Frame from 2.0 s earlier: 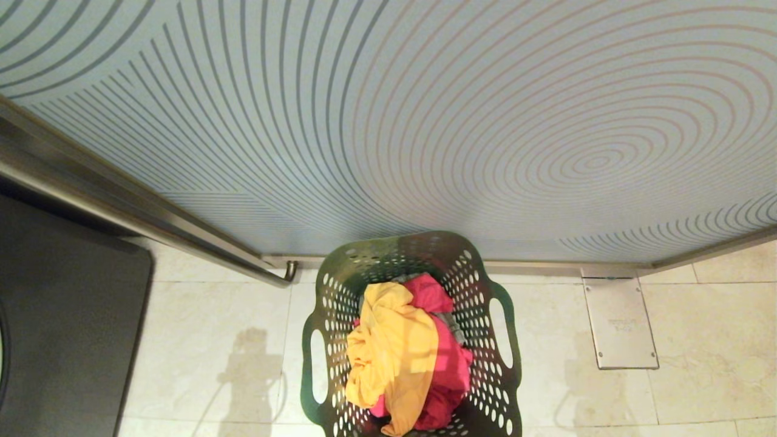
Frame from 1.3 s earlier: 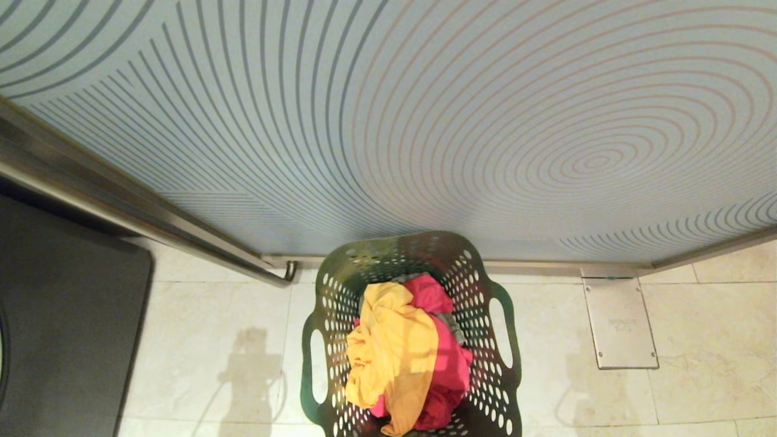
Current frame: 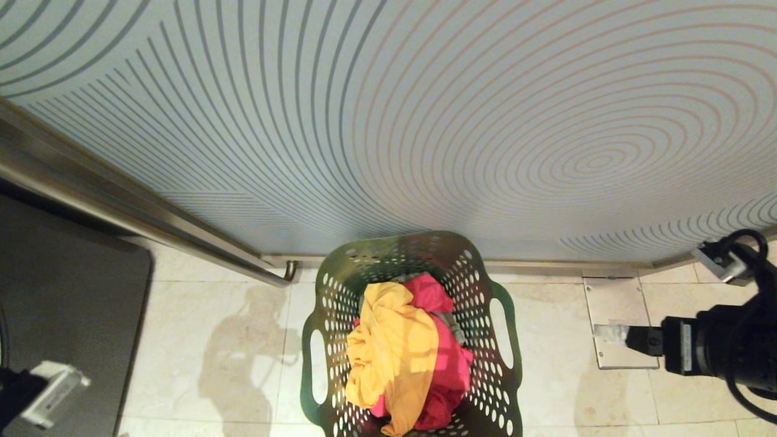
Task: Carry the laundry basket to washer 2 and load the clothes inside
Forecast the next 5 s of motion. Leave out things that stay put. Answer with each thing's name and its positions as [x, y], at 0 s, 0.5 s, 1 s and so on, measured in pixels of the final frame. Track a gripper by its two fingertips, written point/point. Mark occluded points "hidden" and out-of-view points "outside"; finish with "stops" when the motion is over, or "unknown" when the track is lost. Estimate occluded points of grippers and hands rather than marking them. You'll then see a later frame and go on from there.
robot's left gripper: outside outside [203, 401]/[256, 407] [238, 374]/[292, 381] [254, 378]/[308, 382] [263, 387]/[317, 393] [280, 393]/[334, 395] [306, 385]/[359, 387] [322, 376]/[372, 375] [333, 376]/[381, 374] [338, 366]/[386, 363]
robot's right gripper: [599, 324]/[651, 328] [521, 324]/[572, 331] [490, 323]/[539, 329] [476, 319]/[523, 325] [461, 299]/[508, 308] [444, 307]/[493, 313] [443, 316]/[494, 322] [436, 318]/[487, 324] [430, 322]/[478, 327] stops

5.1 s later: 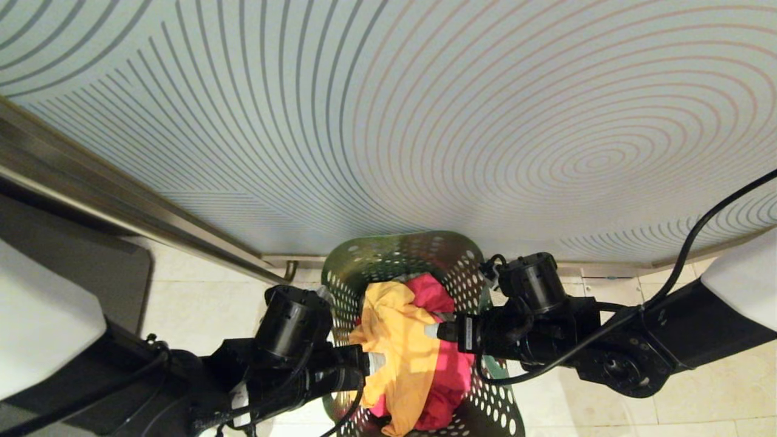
robot's left gripper: [338, 364]/[386, 362] [335, 363]/[383, 360] [330, 365]/[379, 363] [340, 380]/[388, 378] [340, 385]/[388, 384] [343, 387]/[381, 386] [357, 387]/[365, 386] [358, 383]/[365, 383] [358, 376]/[366, 375] [362, 383]/[370, 383] [364, 385]/[373, 386]
robot's right gripper: [429, 327]/[476, 333] [430, 332]/[477, 337] [430, 334]/[477, 339] [428, 335]/[475, 340] [440, 339]/[465, 342] [444, 341]/[462, 343] [444, 341]/[463, 343] [442, 344]/[453, 345] [448, 339]/[457, 340] stops

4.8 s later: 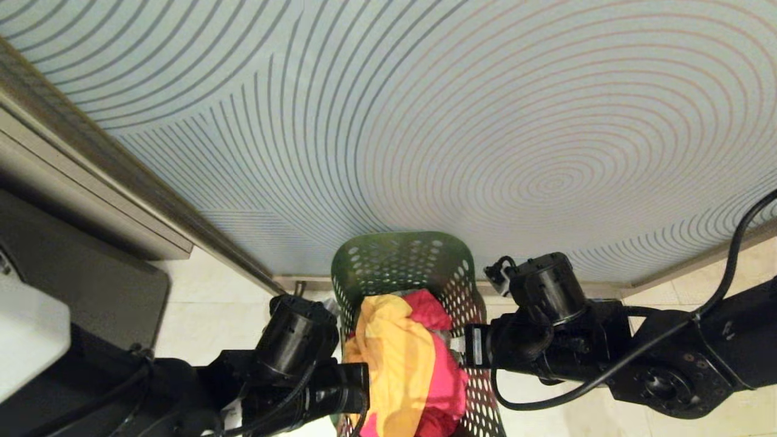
green laundry basket with clothes: [409, 350] [409, 356] [408, 360] [410, 364] [412, 369] [414, 372] stops
robot's left gripper: [364, 382]/[372, 382] [361, 394]/[369, 395] [363, 400]/[372, 401] [369, 404]/[378, 405] [371, 407]/[379, 409] [373, 408]/[382, 410] [375, 412]/[384, 414] stops
robot's right gripper: [452, 341]/[460, 341] [452, 339]/[460, 339] [451, 339]/[460, 339] [453, 339]/[461, 339] [455, 343]/[463, 343] [457, 351]/[466, 350] [459, 355]/[467, 354] stops

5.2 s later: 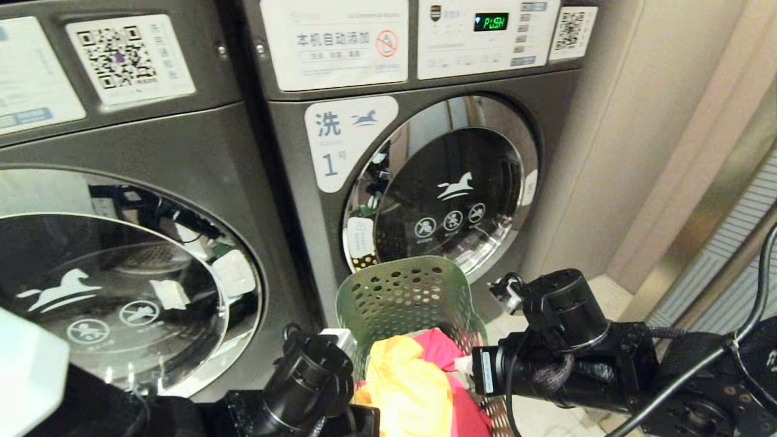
green laundry basket with clothes: [414, 375] [414, 375] [415, 376] [417, 377] [439, 378] [467, 376] [480, 374] [493, 371] [501, 369] [505, 363] [505, 362]
robot's left gripper: [372, 417]/[380, 418] [373, 418]/[382, 420] [374, 419]/[382, 421] [373, 421]/[382, 423] [393, 399]/[401, 401] [434, 363]/[441, 364] [454, 368]/[461, 370] [467, 357]/[474, 359] [473, 356]/[480, 358] [475, 356]/[482, 358] [469, 360]/[479, 362]
robot's right gripper: [457, 359]/[465, 358] [457, 359]/[465, 358] [458, 363]/[466, 362] [459, 366]/[468, 365] [476, 349]/[484, 349] [517, 332]/[525, 332] [524, 323]/[531, 325] [532, 333]/[536, 334] [538, 332]/[542, 333] stops

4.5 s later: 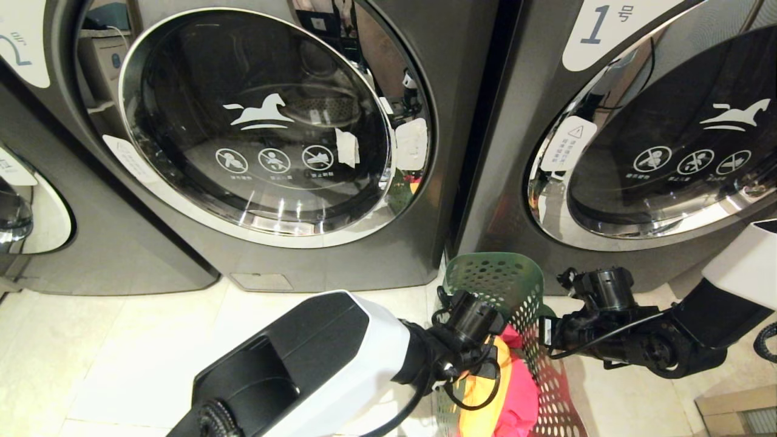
green laundry basket with clothes: [505, 363] [505, 362] [505, 362] [503, 362] [507, 363] [533, 361] [547, 359] stops
robot's left gripper: [475, 356]/[482, 358] [470, 359]/[477, 361] [455, 357]/[491, 364] [450, 343]/[500, 351] [419, 350]/[467, 358] [408, 346]/[457, 353] [405, 344]/[456, 352] [398, 344]/[449, 352] [358, 343]/[390, 344] [215, 329]/[218, 329] outside
robot's right gripper: [539, 329]/[543, 330] [543, 329]/[546, 330] [546, 332]/[550, 332] [548, 334]/[552, 334] [560, 329]/[564, 329] [601, 326]/[606, 327] [596, 325]/[613, 326] [591, 331]/[632, 331] [631, 316]/[664, 316] [694, 325]/[697, 325] [709, 414]/[712, 413]

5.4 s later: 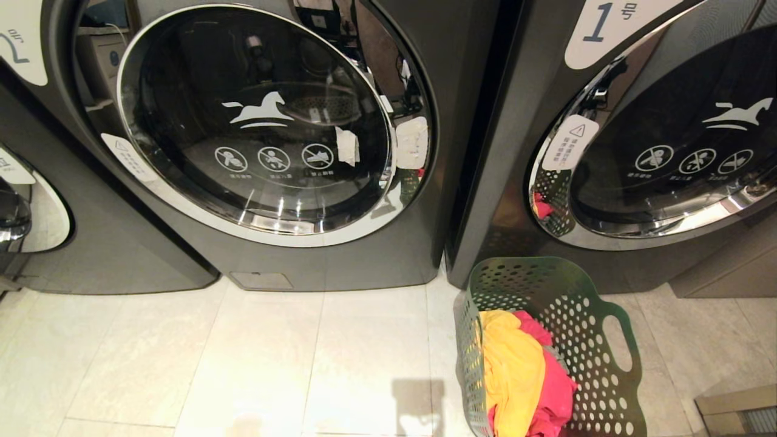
green laundry basket with clothes: [549, 359] [549, 359] [549, 359] [549, 359] [549, 359] [549, 359] [547, 361] [541, 371] [536, 381] [534, 387] [519, 388]

